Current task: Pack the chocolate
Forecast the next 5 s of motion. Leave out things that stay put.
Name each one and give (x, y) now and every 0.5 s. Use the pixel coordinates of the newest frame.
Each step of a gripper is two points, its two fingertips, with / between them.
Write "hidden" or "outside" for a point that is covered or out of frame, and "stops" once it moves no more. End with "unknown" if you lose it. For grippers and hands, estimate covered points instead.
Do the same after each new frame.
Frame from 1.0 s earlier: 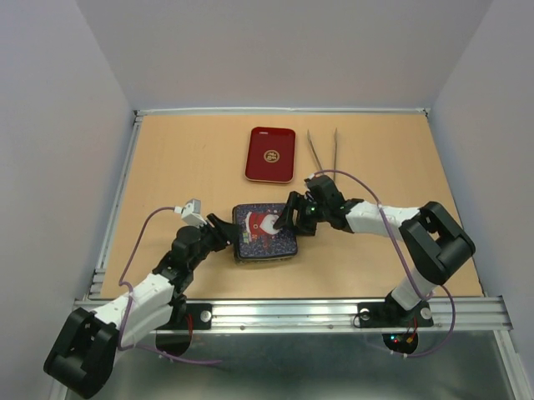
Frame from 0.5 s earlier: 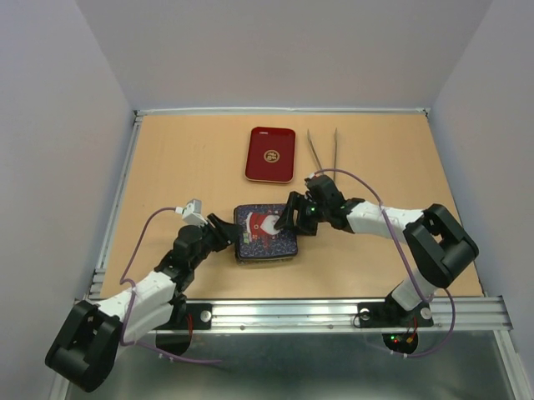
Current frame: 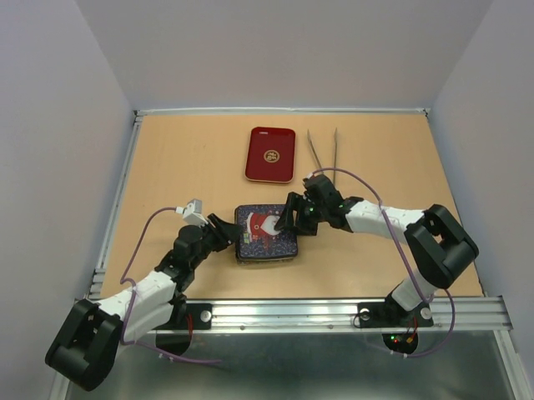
blue Santa tin with lid: (266, 233) (268, 233) (268, 233) (268, 233) (269, 232) (272, 228) (272, 228) (270, 231) (270, 232) (272, 228) (275, 222)
robot's left gripper: (234, 229)/(242, 226) (236, 229)/(243, 227) (237, 229)/(242, 227) (236, 230)/(241, 227) (237, 230)/(242, 227) (242, 225)/(247, 222) (241, 225)/(246, 223) (238, 229)/(244, 226) (235, 232)/(243, 227) (239, 227)/(246, 224) (245, 218)/(252, 214)
robot's right gripper: (274, 228)/(288, 233) (275, 226)/(291, 231) (275, 225)/(291, 230) (276, 226)/(291, 230) (276, 226)/(292, 229) (279, 223)/(296, 226) (279, 223)/(296, 225) (279, 223)/(296, 226) (279, 224)/(296, 226) (279, 224)/(296, 226) (281, 220)/(299, 223)

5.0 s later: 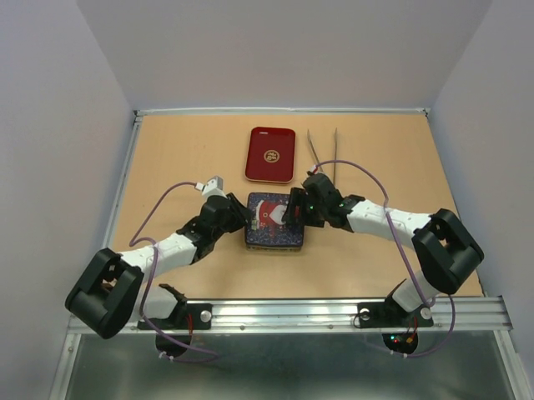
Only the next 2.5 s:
robot's left gripper: (245, 218)/(252, 214) (246, 215)/(253, 212) (239, 217)/(253, 213) (230, 214)/(248, 210) (195, 183)/(215, 174) (168, 161)/(189, 151)
robot's right gripper: (281, 220)/(299, 223) (282, 218)/(299, 222) (281, 224)/(301, 227) (286, 216)/(308, 218) (314, 194)/(337, 198) (372, 166)/(395, 176)

